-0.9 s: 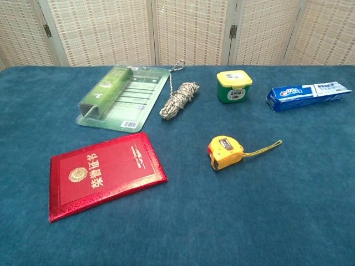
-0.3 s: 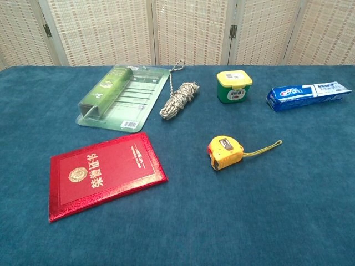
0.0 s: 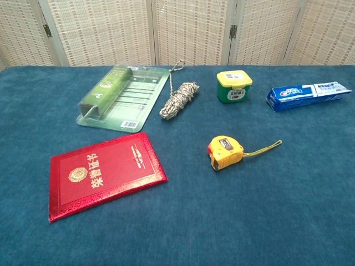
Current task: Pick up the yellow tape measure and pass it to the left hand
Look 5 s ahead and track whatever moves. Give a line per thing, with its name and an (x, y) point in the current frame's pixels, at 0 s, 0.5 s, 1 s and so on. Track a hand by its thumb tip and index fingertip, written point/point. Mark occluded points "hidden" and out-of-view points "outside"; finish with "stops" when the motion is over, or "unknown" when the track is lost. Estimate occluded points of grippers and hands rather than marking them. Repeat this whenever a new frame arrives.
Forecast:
yellow tape measure: (227, 152) (227, 152) (227, 152) (225, 151) (219, 135) (201, 93) (180, 80) (165, 84) (153, 88) (149, 89) (149, 91)
left robot hand: outside outside outside outside outside (4, 80)/(19, 36) (87, 78)/(88, 35) (118, 87)/(114, 48) (141, 91)/(133, 55) (143, 93)/(134, 57) (137, 95)/(127, 60)
right robot hand: outside (301, 142)/(263, 99) (247, 153)/(216, 121) (238, 158)/(211, 133) (224, 146)/(204, 123) (205, 104)/(190, 79) (184, 91)/(172, 66) (169, 95)/(160, 70) (156, 98)/(149, 74) (152, 100)/(145, 76) (153, 102)/(145, 77)

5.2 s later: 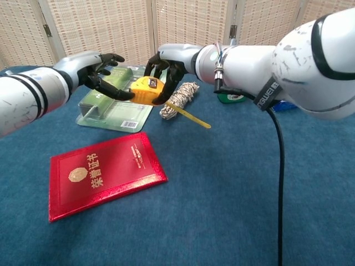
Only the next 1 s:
left robot hand: (134, 95)/(124, 60) (124, 89)/(123, 71) (121, 85)/(123, 79)
right robot hand: (153, 102)/(146, 78) (158, 102)/(151, 78) (162, 102)/(155, 78)

